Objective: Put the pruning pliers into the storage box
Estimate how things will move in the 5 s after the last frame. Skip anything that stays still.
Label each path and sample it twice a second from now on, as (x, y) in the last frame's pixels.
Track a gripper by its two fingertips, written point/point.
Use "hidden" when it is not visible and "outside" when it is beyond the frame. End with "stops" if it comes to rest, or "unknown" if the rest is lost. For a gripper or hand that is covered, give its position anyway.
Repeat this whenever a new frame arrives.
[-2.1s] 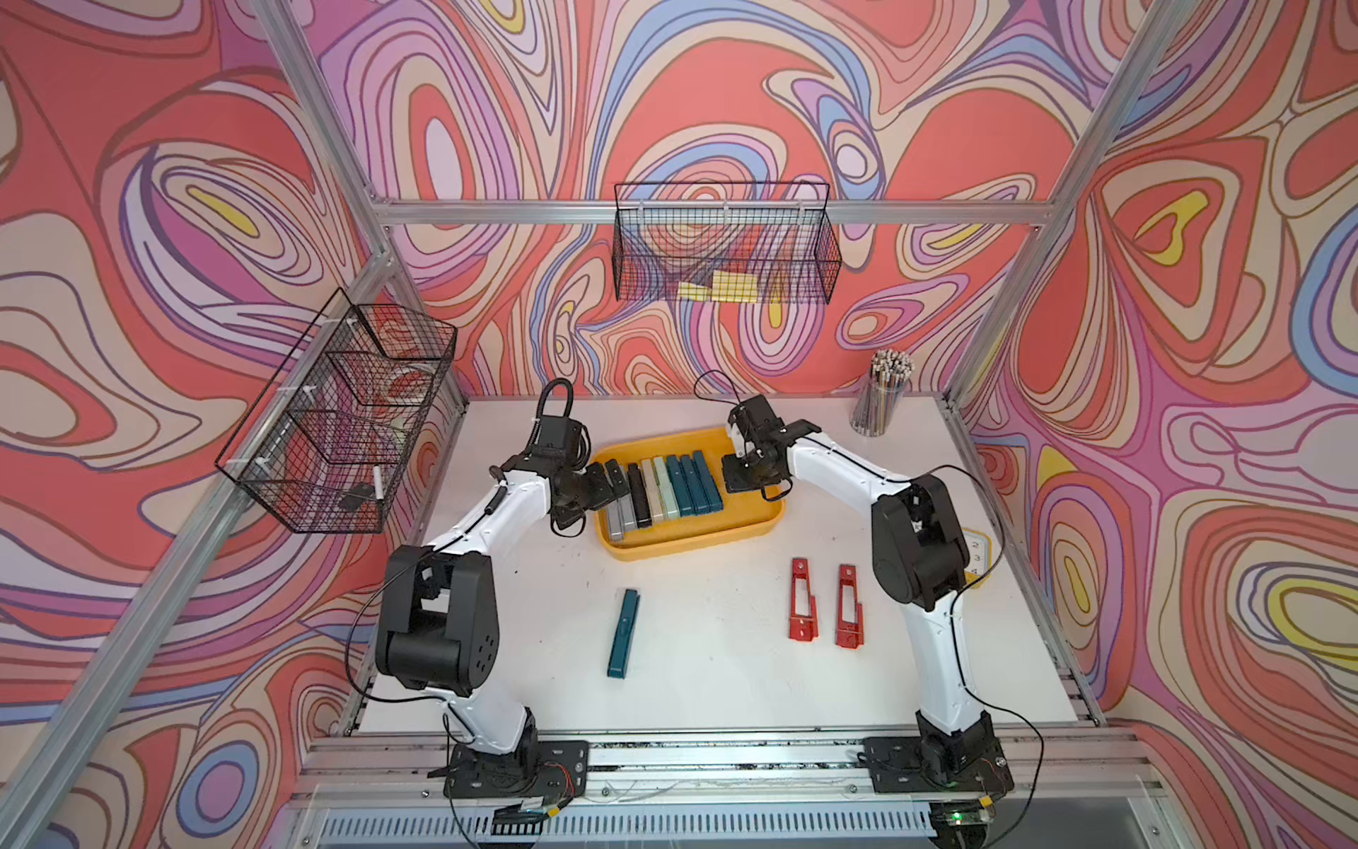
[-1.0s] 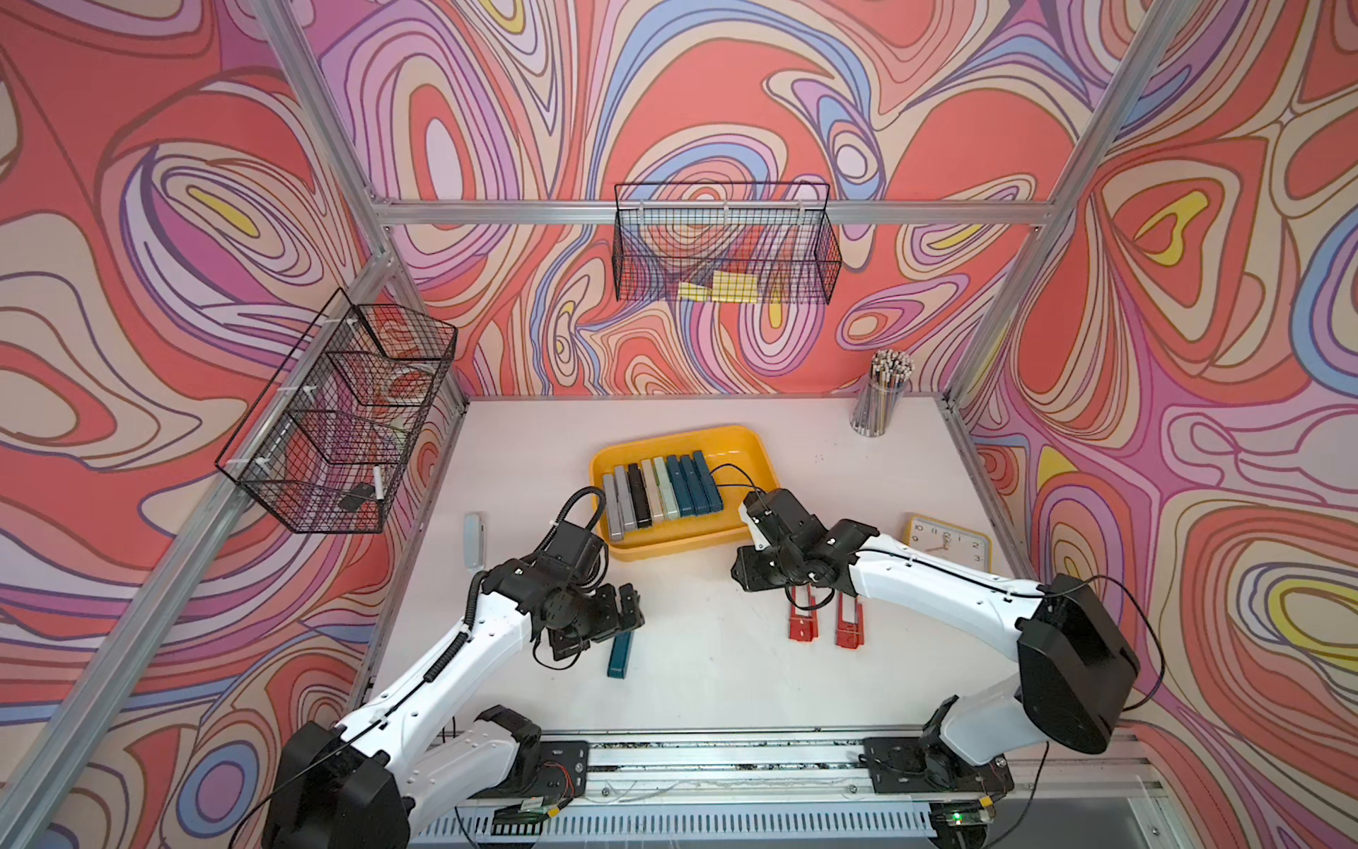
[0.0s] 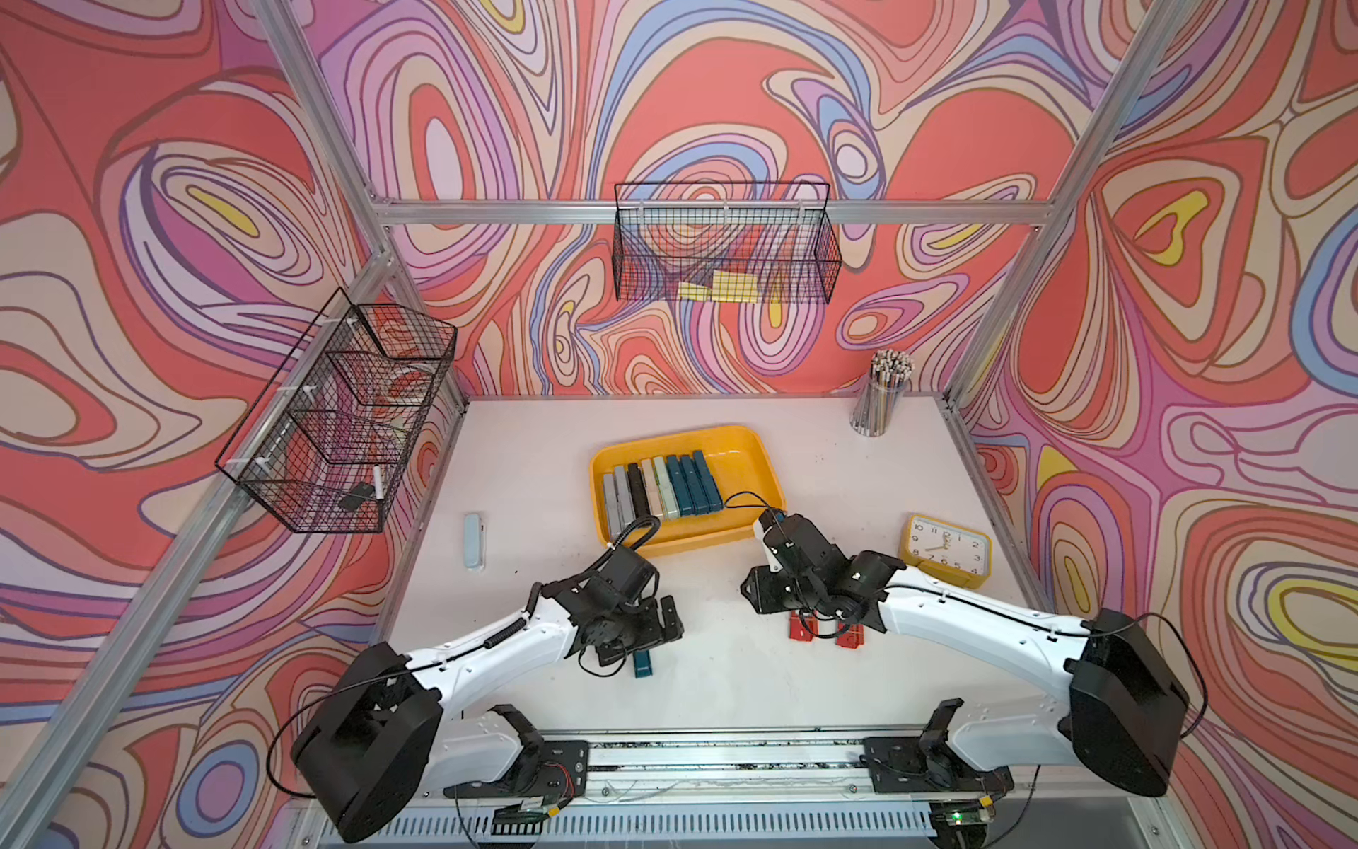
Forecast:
teal pruning pliers: (639, 633) (650, 623) (660, 616) (660, 616) (660, 616) (660, 615) (664, 614) (667, 612) (691, 592) (725, 555) (742, 519)
robot's left gripper: (635, 645)/(682, 626) (655, 623)/(701, 605) (609, 593)/(657, 574) (582, 576)/(627, 552) (572, 579)/(614, 550) (569, 598)/(608, 565) (570, 607)/(608, 574) (571, 608)/(609, 575) (586, 600)/(620, 569) (600, 566)/(632, 538) (613, 534)/(644, 508)
robot's right gripper: (741, 590)/(756, 588) (745, 592)/(760, 590) (724, 595)/(742, 592) (655, 610)/(688, 598) (650, 629)/(684, 614) (649, 629)/(677, 617) (648, 632)/(670, 621) (655, 627)/(668, 621) (694, 616)/(707, 611) (719, 557)/(732, 554) (737, 530)/(750, 528)

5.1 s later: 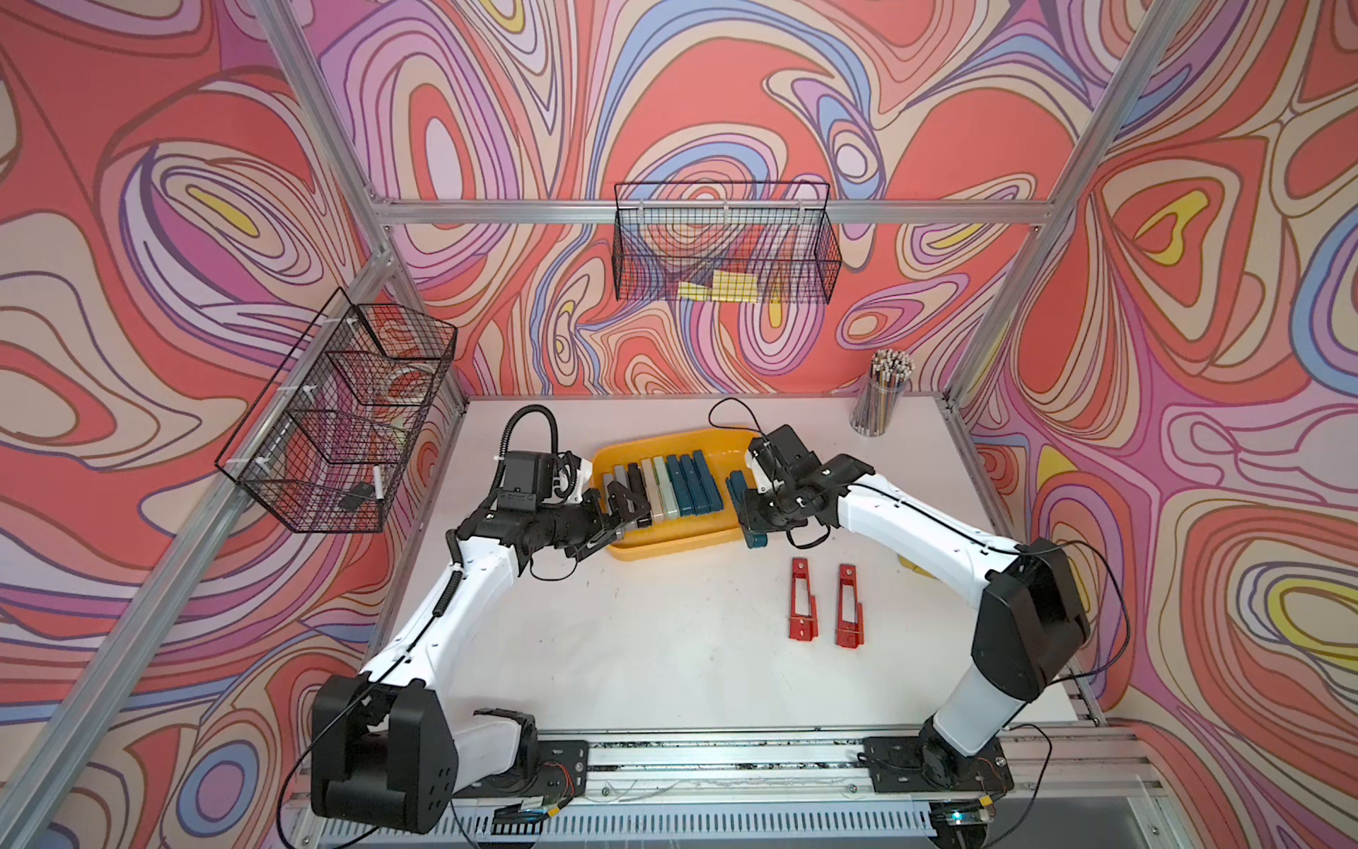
teal pruning pliers: (747, 509) (749, 484) (742, 471) (735, 471) (731, 476) stops
robot's left gripper: (616, 532)/(648, 507) (621, 512)/(652, 487) (622, 500)/(654, 476) stops
robot's right gripper: (741, 520)/(754, 519) (746, 494)/(758, 493) (740, 478)/(752, 478) (732, 479)/(744, 479) (726, 487)/(737, 486) stops

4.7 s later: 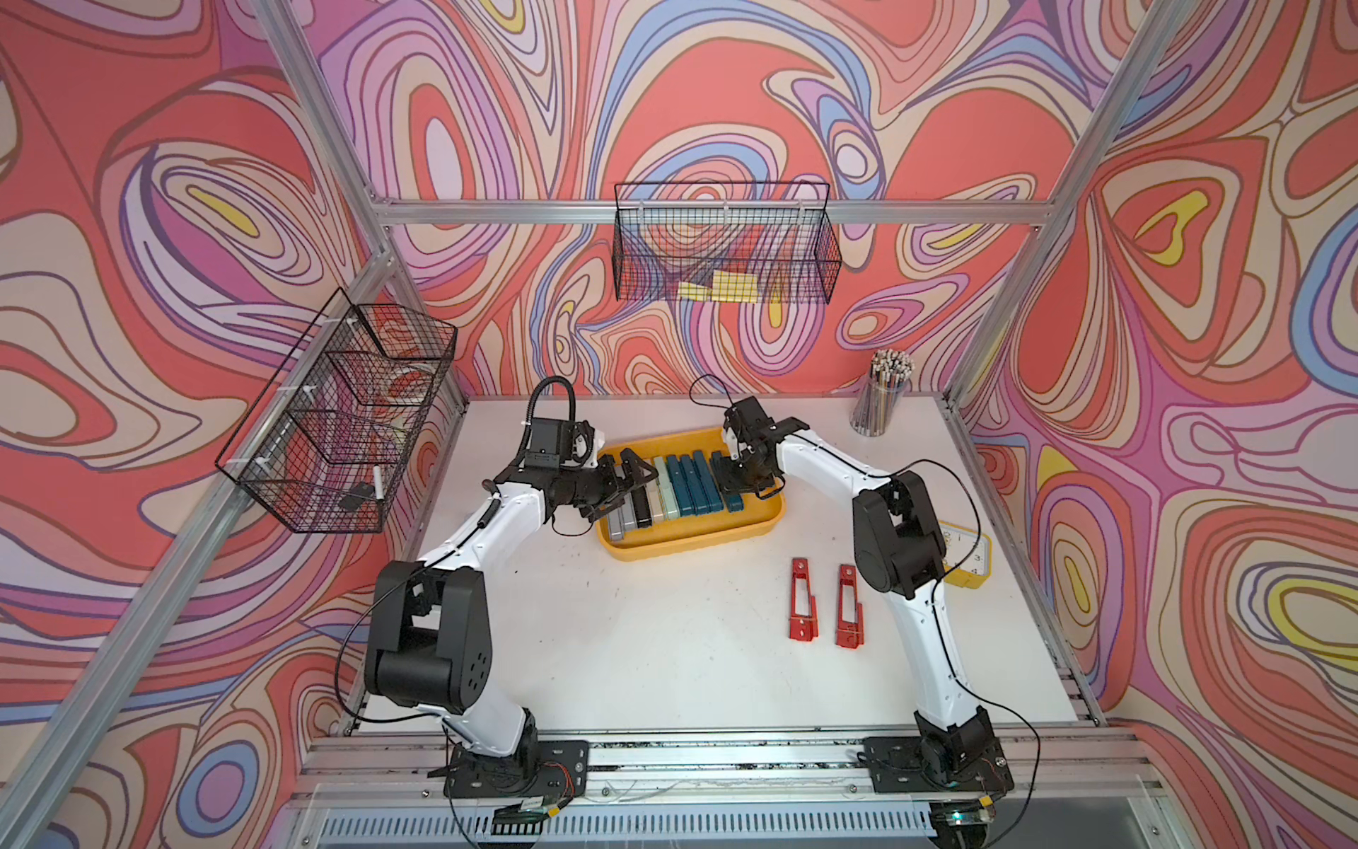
robot's left gripper: (625, 496)/(656, 472) (625, 496)/(656, 472) (626, 496)/(656, 472) (626, 497)/(656, 472) (626, 497)/(656, 472) (602, 489)/(639, 466) (587, 497)/(627, 474) (591, 504)/(630, 481) stops

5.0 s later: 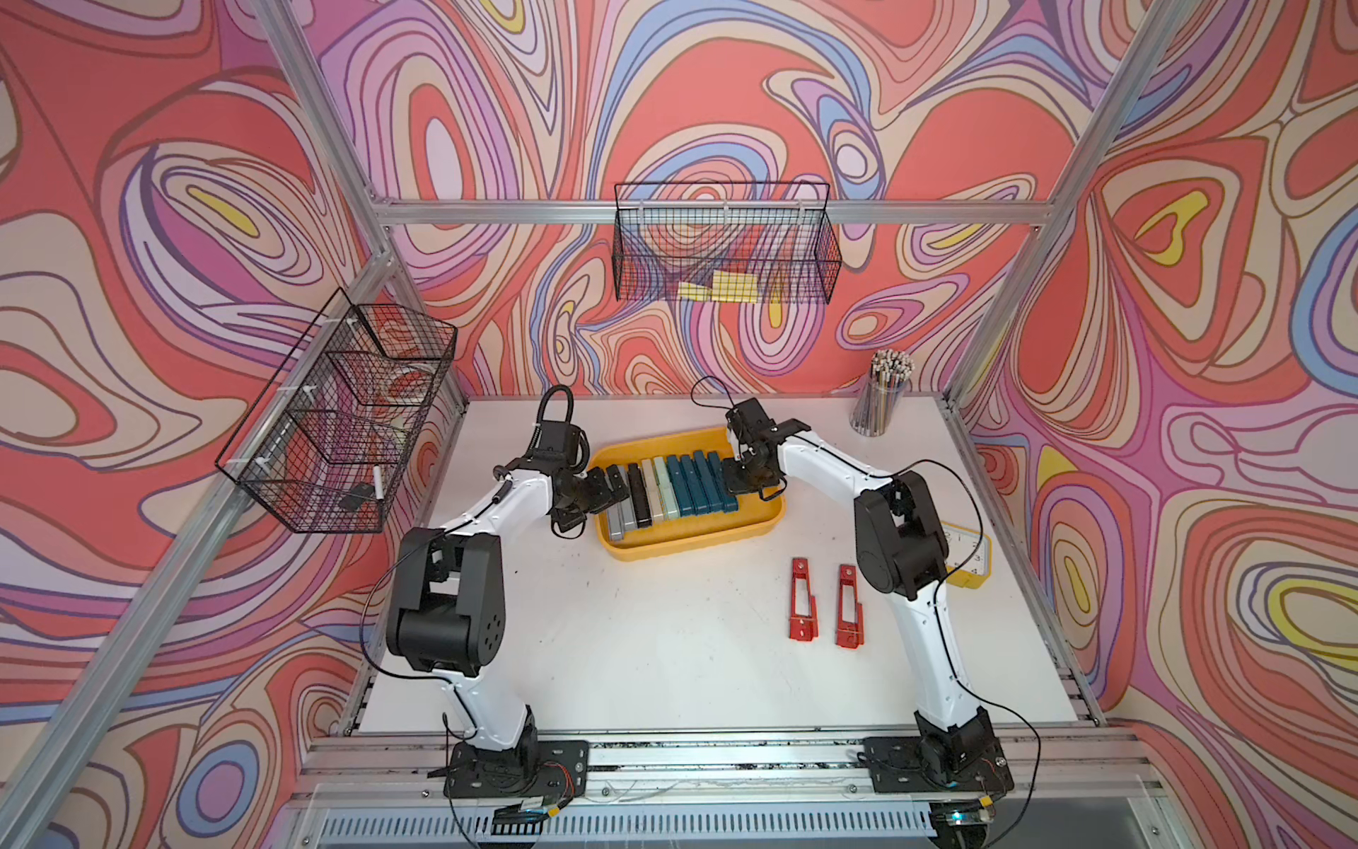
red pruning pliers: (802, 601) (802, 601) (802, 601) (802, 601) (802, 601) (802, 601) (802, 601) (802, 601) (802, 601) (804, 601) (796, 568)
robot's left gripper: (588, 511)/(627, 489) (591, 490)/(631, 470) (620, 516)/(657, 499) (643, 541)/(679, 528) (651, 557)/(688, 546) (650, 559)/(687, 549) (650, 559)/(687, 549) (650, 561)/(688, 550) (650, 561)/(688, 550) (654, 558)/(691, 546) (666, 555)/(698, 542)
robot's right gripper: (735, 486)/(736, 486) (741, 481)/(741, 481) (749, 493)/(765, 492) (770, 526)/(787, 526) (774, 584)/(793, 585) (779, 590)/(796, 593) (780, 595)/(795, 598) (781, 599)/(793, 600) (785, 602)/(792, 603) (790, 601)/(791, 601) (781, 570)/(782, 570)

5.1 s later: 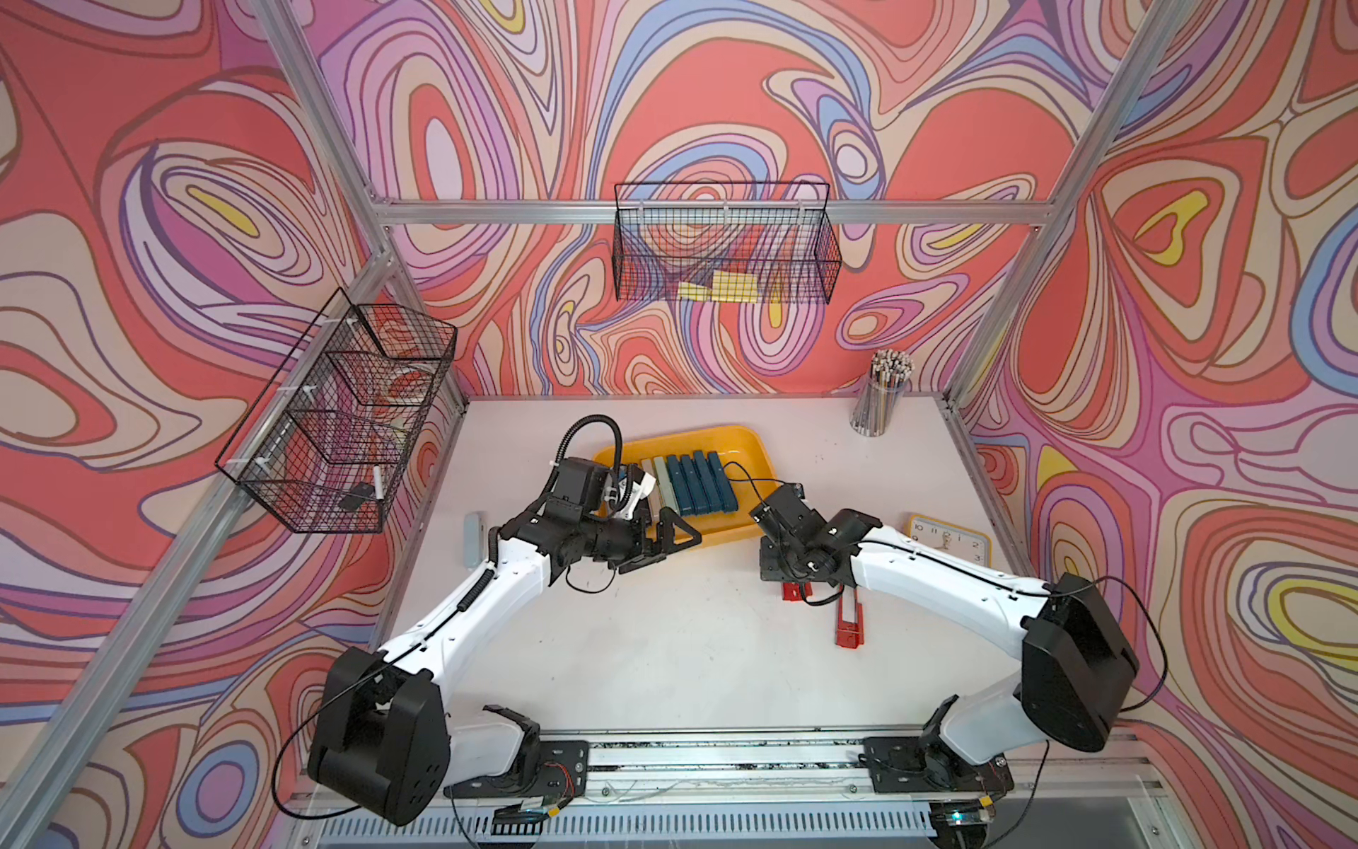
red pruning pliers: (794, 560) (782, 525) (775, 497) (760, 481) (751, 475) stops
robot's left gripper: (667, 553)/(699, 539) (672, 522)/(704, 509) (673, 504)/(708, 490) (660, 490)/(693, 472) (651, 483)/(683, 463) (642, 478)/(673, 456) stops
robot's right gripper: (778, 562)/(779, 562) (774, 525)/(774, 525) (765, 500)/(765, 500) (750, 481)/(750, 481) (741, 478)/(742, 478) stops

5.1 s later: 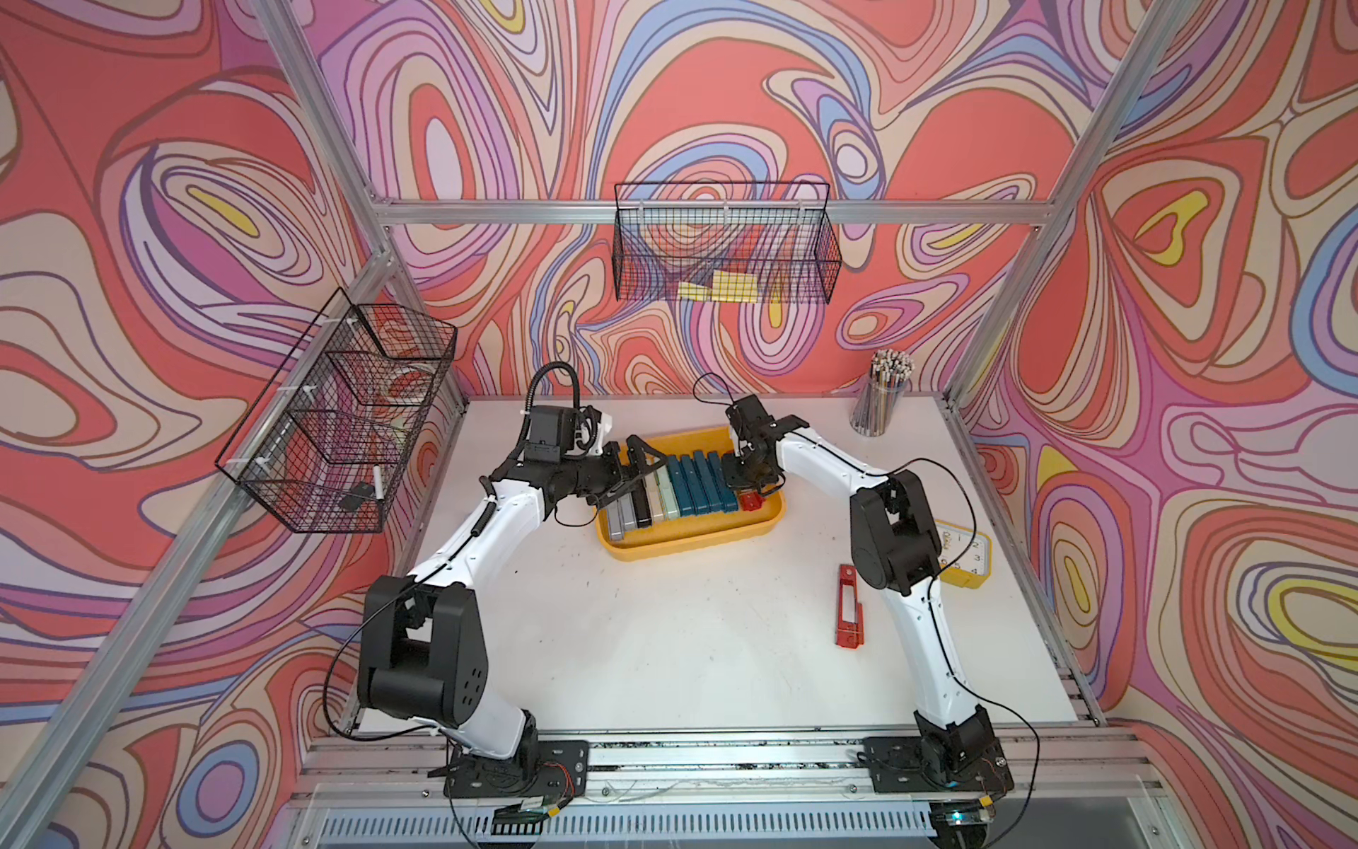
robot's left gripper: (635, 482)/(665, 459) (635, 483)/(664, 460) (635, 487)/(664, 464) (638, 492)/(666, 468) (646, 511)/(674, 489) (659, 540)/(688, 522) (668, 555)/(699, 539) (671, 563)/(702, 548) stops
robot's right gripper: (733, 483)/(740, 482) (733, 482)/(741, 482) (732, 474)/(741, 473) (738, 474)/(749, 474) (759, 484)/(778, 484) (803, 529)/(829, 533) (824, 560)/(851, 567) (829, 583)/(858, 590) (822, 593)/(850, 601) (821, 604)/(848, 612) (819, 606)/(839, 612)

